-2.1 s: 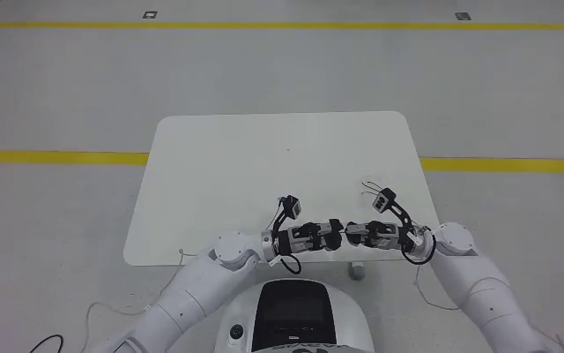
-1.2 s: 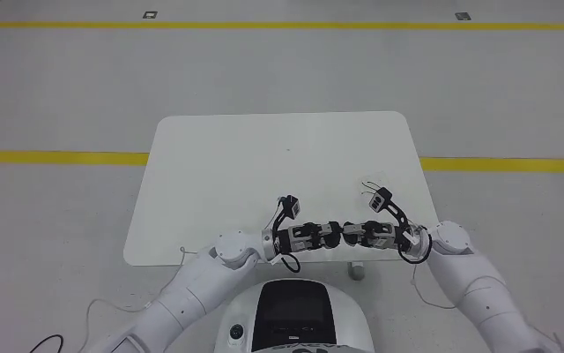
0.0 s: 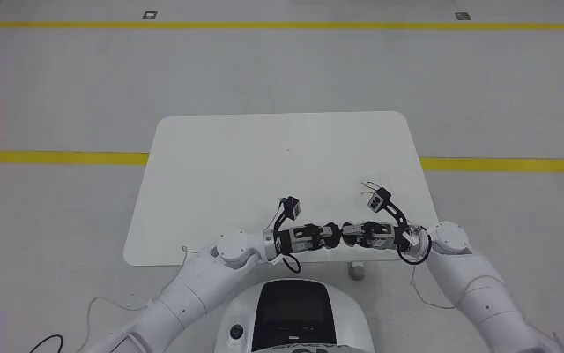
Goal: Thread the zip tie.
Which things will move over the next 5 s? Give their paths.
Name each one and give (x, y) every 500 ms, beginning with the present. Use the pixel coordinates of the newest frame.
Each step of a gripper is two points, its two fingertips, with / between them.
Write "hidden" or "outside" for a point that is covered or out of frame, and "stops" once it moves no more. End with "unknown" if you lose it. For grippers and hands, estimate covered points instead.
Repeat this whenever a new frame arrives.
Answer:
small black plastic piece: (340, 232) (341, 233) (341, 232) (340, 231) (337, 226) (333, 225) (331, 218) (329, 216) stops
robot's left gripper: (340, 232)/(340, 231) (341, 233)/(341, 232) (341, 232)/(341, 232) (340, 230)/(340, 230) (338, 222)/(338, 222) (333, 223)/(333, 223) (330, 216)/(331, 216) (327, 212)/(328, 212) stops
robot's right gripper: (340, 231)/(340, 231) (340, 231)/(340, 232) (340, 231)/(340, 232) (361, 205)/(345, 225) (371, 199)/(346, 228) (371, 199)/(346, 228) (371, 199)/(346, 228) (375, 192)/(354, 218) (376, 199)/(385, 216) (371, 189)/(401, 187) (367, 191)/(397, 187)

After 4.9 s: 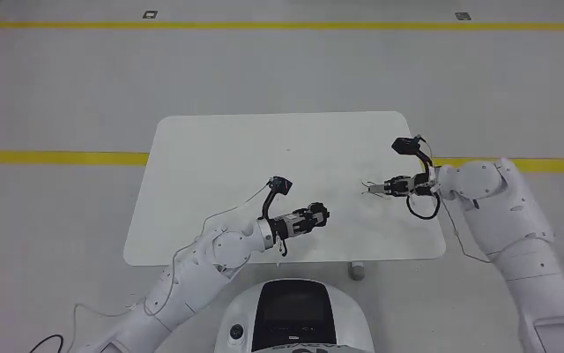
robot's right gripper: (367, 190)/(397, 187) (363, 191)/(395, 174) (355, 196)/(386, 177) (359, 200)/(390, 176) (361, 198)/(392, 174) (368, 196)/(390, 177) (371, 191)/(371, 191) (362, 194)/(363, 194) (363, 194)/(370, 188) (366, 192)/(368, 190) (366, 190)/(368, 188)

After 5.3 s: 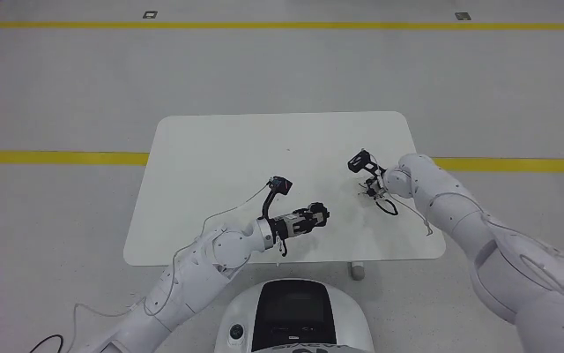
black zip tie: (370, 191) (370, 190) (370, 190) (370, 189) (370, 187) (373, 182) (371, 181) (362, 178) (350, 176) (347, 183) (345, 189)
robot's right gripper: (367, 190)/(368, 189) (366, 190)/(368, 188) (363, 192)/(372, 185) (368, 191)/(368, 190) (369, 185)/(369, 185) (370, 180)/(370, 180) (369, 180)/(369, 179) (355, 172)/(356, 172) (349, 174)/(349, 174) (345, 182)/(345, 181) (346, 186)/(346, 186)

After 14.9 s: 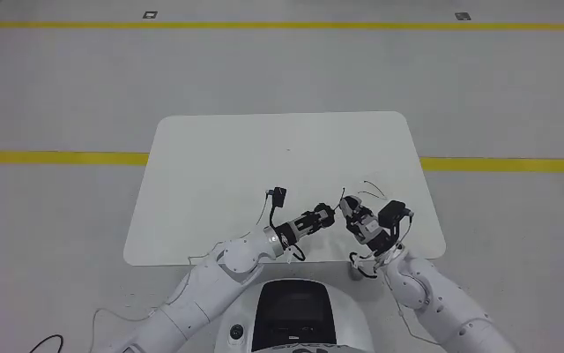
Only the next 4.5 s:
robot's left gripper: (332, 210)/(332, 210) (332, 210)/(332, 210) (332, 210)/(332, 210) (332, 210)/(332, 210) (321, 202)/(321, 202) (327, 203)/(327, 203) (332, 210)/(332, 209) (336, 214)/(336, 214) stops
robot's right gripper: (338, 199)/(339, 199) (334, 202)/(334, 202) (335, 202)/(336, 202) (338, 212)/(364, 192) (339, 230)/(379, 196) (334, 237)/(374, 198) (333, 240)/(373, 201) (332, 238)/(375, 203) (330, 239)/(374, 203) (335, 233)/(367, 207)

